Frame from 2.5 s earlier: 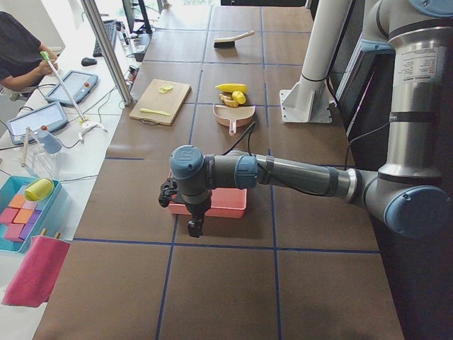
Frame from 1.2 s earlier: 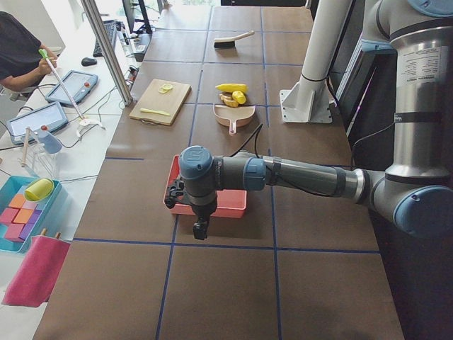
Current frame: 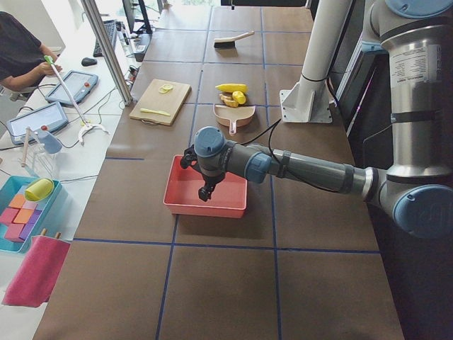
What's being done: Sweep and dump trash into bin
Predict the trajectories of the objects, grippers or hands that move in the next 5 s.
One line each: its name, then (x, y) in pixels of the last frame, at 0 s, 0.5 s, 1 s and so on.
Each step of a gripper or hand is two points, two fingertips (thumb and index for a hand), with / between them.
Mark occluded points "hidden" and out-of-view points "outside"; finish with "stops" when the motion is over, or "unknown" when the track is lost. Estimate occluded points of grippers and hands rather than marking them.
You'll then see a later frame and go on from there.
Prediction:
hand brush with black bristles: (231, 40) (231, 40) (231, 40) (231, 40) (231, 40) (231, 40) (231, 40) (232, 40) (233, 43) (236, 48) (239, 52)
robot's left gripper: (209, 197)/(222, 178) (208, 145)/(224, 132) (212, 119)/(229, 111) (214, 117)/(231, 110) (214, 117)/(231, 110) (215, 117)/(232, 110) (220, 117)/(237, 110) (223, 118)/(240, 116) (223, 122)/(240, 121) (225, 125)/(242, 124) (225, 127)/(242, 127)
robot's right gripper: (233, 10)/(230, 5) (232, 17)/(231, 13) (238, 27)/(237, 22) (243, 35)/(241, 29) (247, 39)/(245, 32) (247, 39)/(246, 35) (247, 38)/(246, 36) (248, 37)/(247, 36) (252, 43)/(251, 42) (256, 49)/(255, 47) (257, 52)/(256, 50)

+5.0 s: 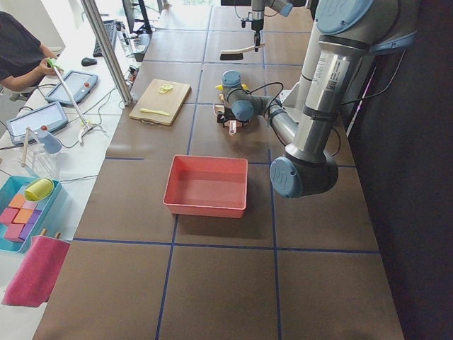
beige dustpan: (234, 117) (234, 117) (233, 116) (233, 115) (232, 113) (231, 112) (230, 111) (228, 110) (229, 108) (230, 106) (231, 105)
hand brush with black bristles: (239, 52) (239, 54) (239, 56) (240, 62) (240, 67) (241, 71) (244, 74) (246, 78) (245, 83) stops
robot's left gripper: (225, 127)/(242, 127) (226, 130)/(242, 130) (228, 132)/(239, 132) (230, 132)/(236, 132) (230, 130)/(236, 130) (227, 127)/(233, 128) (225, 128)/(231, 128) (224, 127)/(230, 128) (225, 125)/(230, 126) (227, 121)/(233, 122) (228, 120)/(234, 120)
robot's right gripper: (257, 52)/(256, 50) (257, 53)/(257, 52) (258, 56)/(257, 54) (256, 61)/(256, 60) (258, 67)/(258, 65) (262, 72)/(262, 70) (263, 74)/(263, 72) (265, 77)/(265, 75) (266, 82)/(265, 80) (265, 87)/(265, 85) (265, 89)/(265, 87)

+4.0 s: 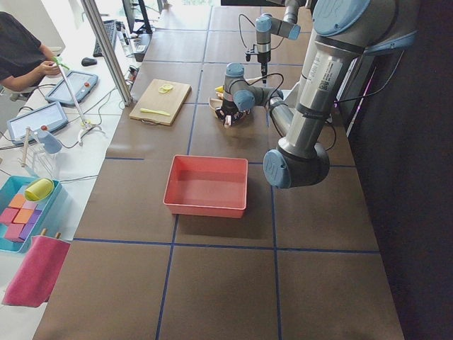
beige dustpan: (229, 108) (230, 106) (231, 104) (231, 101) (228, 99) (216, 107) (205, 115) (200, 134) (199, 160) (198, 186) (202, 195)
hand brush with black bristles: (245, 84) (245, 85) (244, 86) (244, 81) (242, 68) (236, 53) (229, 37) (227, 29) (227, 27) stops
yellow toy corn cob: (231, 90) (231, 93) (230, 96) (228, 95) (225, 92) (213, 100) (201, 107) (196, 124) (195, 147) (195, 170) (201, 174)
tan toy ginger root: (226, 99) hidden hidden hidden hidden hidden (193, 118) (191, 132) (190, 156) (188, 180) (198, 185)
robot's left gripper: (225, 125)/(231, 125) (227, 121)/(233, 122) (228, 120)/(234, 120) (228, 118)/(234, 119) (226, 114)/(232, 115) (218, 112)/(224, 111) (210, 127)/(217, 126) (208, 156)/(215, 155) (208, 194)/(216, 192) (193, 212)/(202, 213) (185, 206)/(193, 210)
robot's right gripper: (266, 83)/(265, 81) (265, 87)/(265, 85) (265, 89)/(265, 87) (265, 84)/(265, 82) (263, 68)/(263, 66) (259, 50)/(259, 47) (247, 37)/(248, 35) (245, 29)/(245, 26) (245, 25)/(245, 22) stops

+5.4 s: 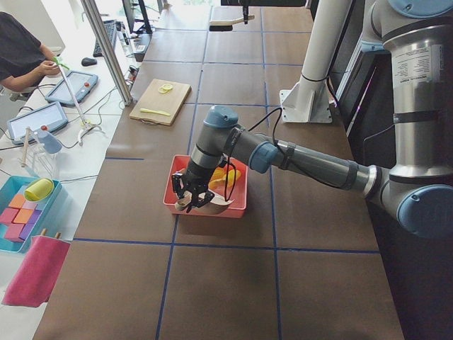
beige dustpan: (206, 200) (207, 186) (201, 145) (209, 119) (225, 115) (228, 115) (232, 115) stops
tan toy ginger root: (209, 187) (204, 200) stops
robot's left gripper: (180, 206)/(188, 211) (181, 200)/(189, 204) (188, 161)/(196, 163) (208, 138)/(215, 139) (218, 135)/(225, 135) (224, 135)/(230, 135) (229, 131)/(235, 131) (230, 130)/(236, 130) (229, 130)/(235, 130) (220, 124)/(237, 125) (210, 127)/(228, 129)

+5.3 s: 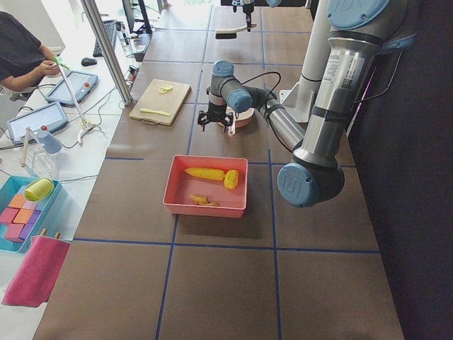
hand on the left: (54, 62)/(59, 68) (54, 62)/(59, 68) (54, 62)/(59, 68) (54, 62)/(59, 68) (54, 62)/(59, 68) (54, 62)/(59, 68) (52, 60)/(57, 66) (37, 49)/(43, 53) (22, 37)/(29, 40) (12, 33)/(18, 31) (6, 33)/(9, 24)
robot's left gripper: (205, 131)/(224, 132) (201, 136)/(221, 136) (201, 136)/(220, 137) (201, 136)/(220, 136) (200, 136)/(220, 137) (187, 150)/(208, 150) (169, 193)/(189, 181) (172, 213)/(183, 191) (186, 233)/(194, 208) (187, 248)/(194, 222) (191, 252)/(197, 226)
robot's right gripper: (249, 31)/(249, 29) (248, 33)/(248, 31) (249, 34)/(249, 32) (250, 35)/(250, 33) (250, 36)/(250, 31) (244, 27)/(244, 21) (241, 13)/(241, 7) (241, 6)/(241, 1) (239, 6)/outside stops

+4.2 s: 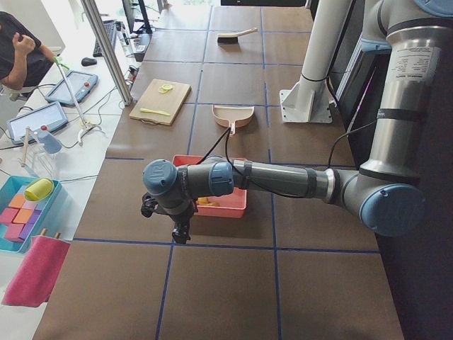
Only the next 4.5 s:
hand on the left: (17, 33)/(25, 36) (10, 33)/(15, 29) (3, 33)/(6, 22) (0, 33)/(1, 19) (0, 33)/(1, 20) (1, 34)/(0, 22) stops
robot's left gripper: (188, 238)/(196, 213) (187, 251)/(194, 226) (191, 251)/(197, 225) (190, 250)/(196, 224) (186, 248)/(193, 223) (185, 247)/(192, 222) (185, 246)/(192, 221) (189, 250)/(196, 225) (195, 255)/(201, 229) (196, 255)/(202, 229)

